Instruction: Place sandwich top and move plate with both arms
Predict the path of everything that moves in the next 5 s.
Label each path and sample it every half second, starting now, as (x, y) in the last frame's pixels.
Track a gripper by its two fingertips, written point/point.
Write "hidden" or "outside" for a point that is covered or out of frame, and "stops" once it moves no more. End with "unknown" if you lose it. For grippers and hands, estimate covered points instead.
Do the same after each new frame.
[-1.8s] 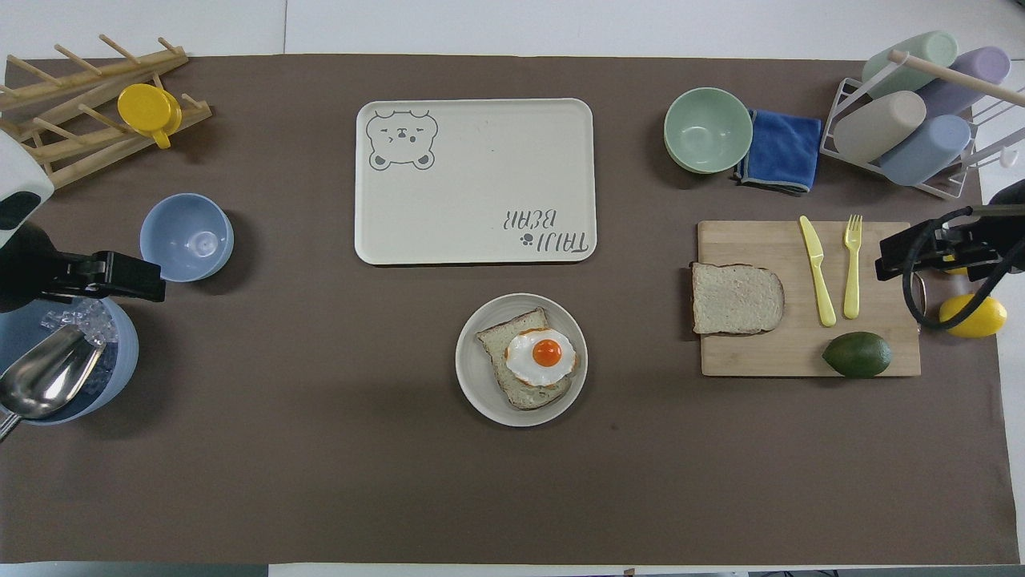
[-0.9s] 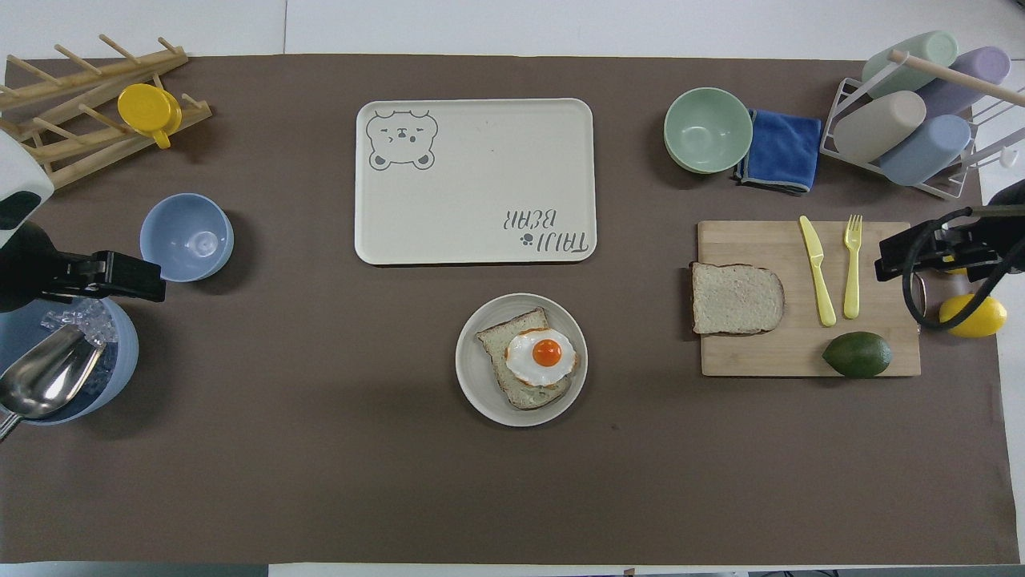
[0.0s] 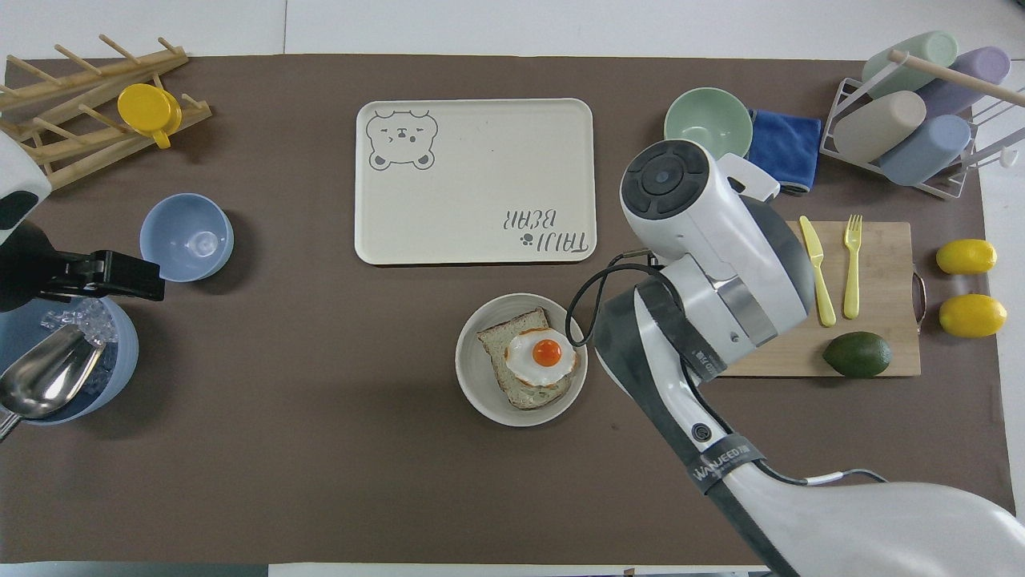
plain bread slice: hidden hidden (737, 298) (737, 298) (734, 304) (682, 330) (600, 342) (546, 340) (526, 348) (524, 349) hidden
robot's right gripper: (752, 268)/(684, 275) (728, 285)/(668, 291) (726, 297)/(675, 302) (722, 306)/(685, 310) (710, 306)/(702, 307) (677, 344)/(671, 345) (577, 347)/(570, 347) (529, 354)/(523, 355) (510, 359)/(504, 359) (517, 357)/(476, 358) (603, 315)/(533, 307)

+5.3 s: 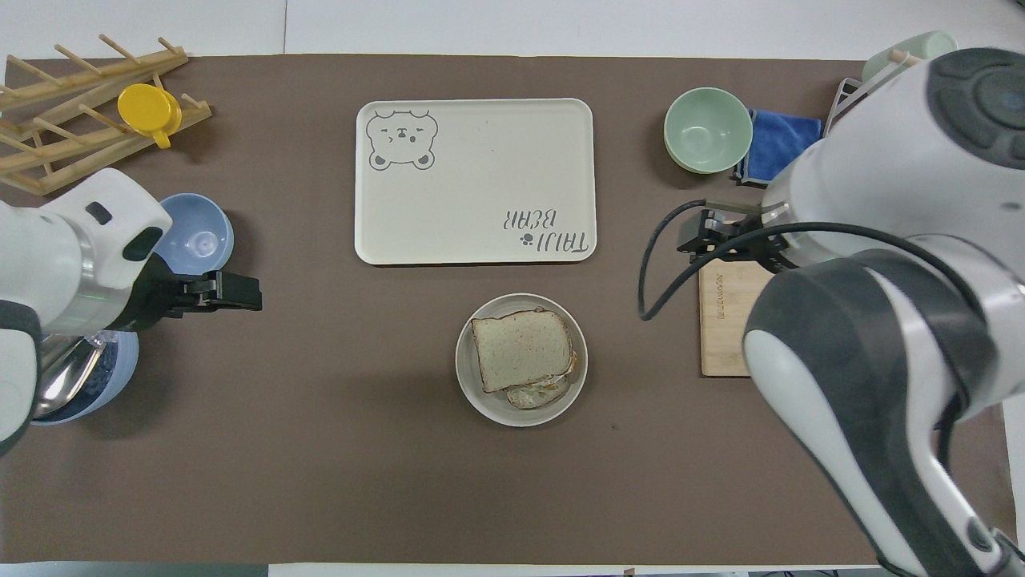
plain bread slice: (524, 349) (524, 349) (524, 349) (524, 349) (524, 349) (524, 349) (525, 350) (530, 350) (508, 297) (466, 205) (455, 149)
round white plate: (520, 359) (520, 359) (520, 359) (520, 359) (520, 359) (520, 359) (521, 359) (526, 360) (504, 313) (467, 225) (456, 169)
bread slice with fried egg: (527, 359) (527, 359) (527, 359) (527, 359) (527, 359) (527, 359) (528, 360) (531, 362) (511, 314) (473, 226) (463, 169)
robot's left gripper: (251, 298)/(177, 305) (395, 335)/(333, 340) (451, 358)/(396, 361) (465, 365)/(418, 369) (471, 370)/(430, 373) (474, 370)/(437, 372) (472, 373)/(457, 374) (469, 368)/(465, 369) (441, 323)/(438, 324) (397, 237)/(394, 238) (396, 183)/(393, 184)
robot's right gripper: (770, 273)/(690, 255) (908, 285)/(822, 268) (948, 286)/(861, 274) (977, 284)/(890, 273) (989, 284)/(901, 273) stops

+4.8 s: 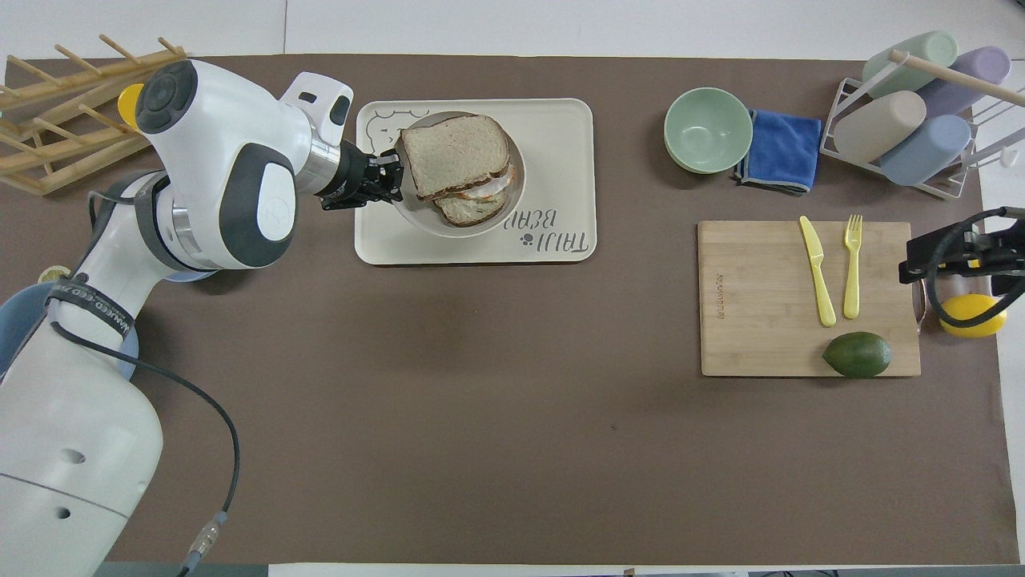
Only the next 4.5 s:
robot's left gripper: (395, 190)/(392, 192) (397, 174)/(395, 175) (410, 186)/(408, 187) (410, 169)/(371, 187) (285, 140)/(228, 166) (184, 194)/(110, 209) (177, 293)/(95, 296) (182, 282)/(100, 282) (168, 277)/(82, 277) (169, 276)/(84, 276)

